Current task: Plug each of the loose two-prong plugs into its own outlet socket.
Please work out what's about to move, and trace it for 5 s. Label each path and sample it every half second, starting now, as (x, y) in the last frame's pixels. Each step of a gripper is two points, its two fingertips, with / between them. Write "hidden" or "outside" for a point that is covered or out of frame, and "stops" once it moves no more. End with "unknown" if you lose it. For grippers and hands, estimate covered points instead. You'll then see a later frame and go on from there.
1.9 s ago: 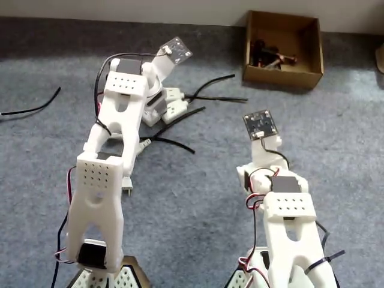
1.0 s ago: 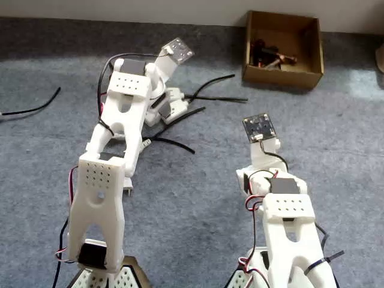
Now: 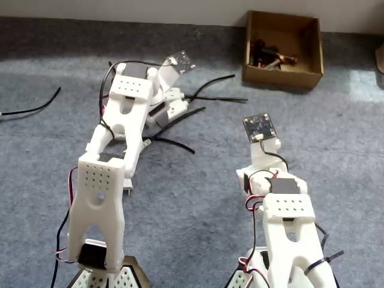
white outlet socket with black cord: (148, 115) (147, 115) (147, 115) (147, 115) (147, 115) (147, 115) (145, 119) (142, 124) (140, 129) (139, 136) (139, 140)
white two-prong plug: (140, 148) (140, 148) (140, 148) (140, 148) (140, 148) (140, 148) (140, 149) (140, 150) (140, 151) (139, 158) (138, 161)
white two-prong plug: (110, 134) (110, 134) (110, 134) (110, 134) (110, 134) (110, 134) (110, 136) (110, 138) (110, 140) (109, 150) (109, 155)
left gripper: (143, 111)/(163, 127) (143, 110)/(163, 125) (143, 110)/(165, 123) (143, 109)/(166, 122) (140, 105)/(163, 115) (137, 102)/(160, 108) (134, 105)/(155, 110) (130, 110)/(150, 115) (127, 116)/(145, 120) (127, 123)/(146, 128) (126, 127)/(148, 132)

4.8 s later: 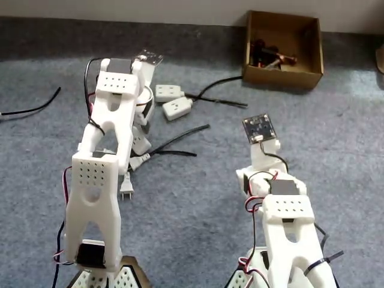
white outlet socket with black cord: (139, 140) (139, 140) (139, 139) (139, 139) (139, 140) (139, 140) (139, 140) (144, 141) (149, 142) (153, 142) hidden
left gripper: (127, 127)/(146, 133) (124, 127)/(151, 131) (119, 126)/(154, 127) (117, 132)/(152, 132) (120, 136)/(152, 137) (124, 141)/(154, 140) (127, 145)/(155, 144) (132, 147)/(157, 149) (137, 149)/(160, 154) (144, 150)/(164, 158) (157, 156)/(176, 167)

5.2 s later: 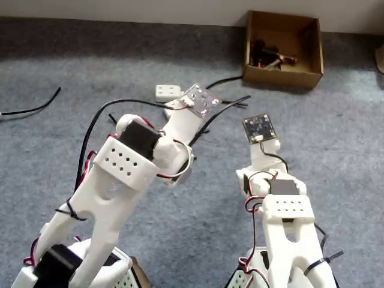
white outlet socket with black cord: hidden (176, 173) (167, 173) (169, 178) (170, 179) (168, 177) (164, 170) (158, 157) (154, 147) (150, 138) (149, 136)
white two-prong plug: (108, 162) (108, 162) (108, 162) (108, 162) (108, 162) (108, 162) (108, 161) (107, 157) (108, 155) stops
left gripper: (163, 169)/(181, 182) (162, 172)/(179, 185) (156, 176)/(174, 189) (153, 178)/(172, 201) (151, 177)/(169, 203) (145, 177)/(161, 201) (137, 173)/(153, 193) (122, 165)/(146, 175) (119, 151)/(142, 161) (115, 136)/(138, 148) (124, 136)/(147, 150)

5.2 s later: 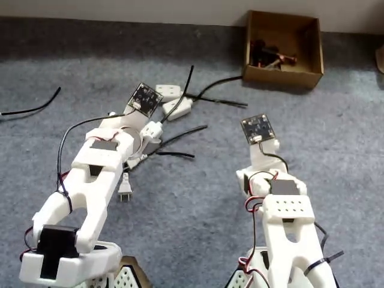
white outlet socket with black cord: (149, 136) (149, 135) (148, 132) hidden (140, 123) (140, 123) (140, 123) (140, 123) (139, 123) (136, 120) (139, 121)
left gripper: (128, 137)/(152, 152) (132, 139)/(150, 156) (133, 138)/(147, 150) (133, 137)/(143, 146) (128, 133)/(147, 147) (123, 124)/(144, 139) (120, 118)/(141, 133) (119, 117)/(141, 130) (122, 123)/(142, 133) (123, 124)/(139, 133) (126, 124)/(143, 133)

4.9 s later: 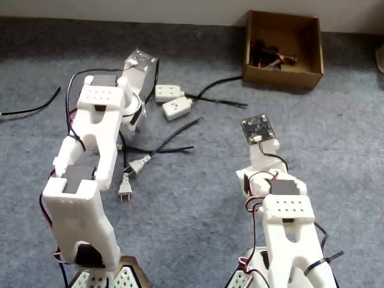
white outlet socket with black cord: (136, 120) (154, 124) (167, 143) (184, 174) (192, 182) (193, 181) (196, 176) (196, 173) (196, 171) (195, 169) (198, 173)
left gripper: (123, 123)/(139, 132) (140, 126)/(158, 136) (152, 144)/(168, 157) (169, 174)/(184, 188) (178, 180)/(190, 195) (178, 180)/(190, 195) (182, 176)/(196, 190) (181, 175)/(197, 187) (181, 173)/(197, 185) (183, 173)/(202, 180) (185, 177)/(205, 184)

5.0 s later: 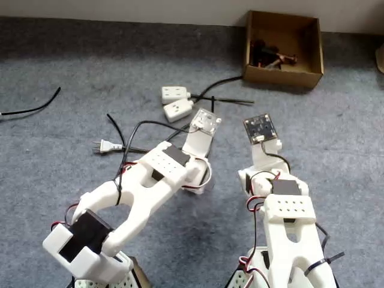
left gripper: (185, 177)/(205, 184) (185, 173)/(216, 184) (181, 159)/(211, 168) (160, 137)/(176, 142) (129, 126)/(141, 130) (101, 140)/(112, 143) (91, 165)/(103, 167) (78, 183)/(89, 183) (57, 191)/(68, 188) (44, 196)/(56, 191) (39, 197)/(50, 191)
right gripper: (269, 192)/(261, 194) (269, 192)/(261, 194) (269, 192)/(261, 194) (269, 192)/(261, 194) (270, 193)/(261, 195) (269, 197)/(261, 199) (266, 196)/(257, 198) (255, 188)/(247, 190) (235, 168)/(226, 170) (197, 159)/(188, 161) (183, 152)/(174, 154)

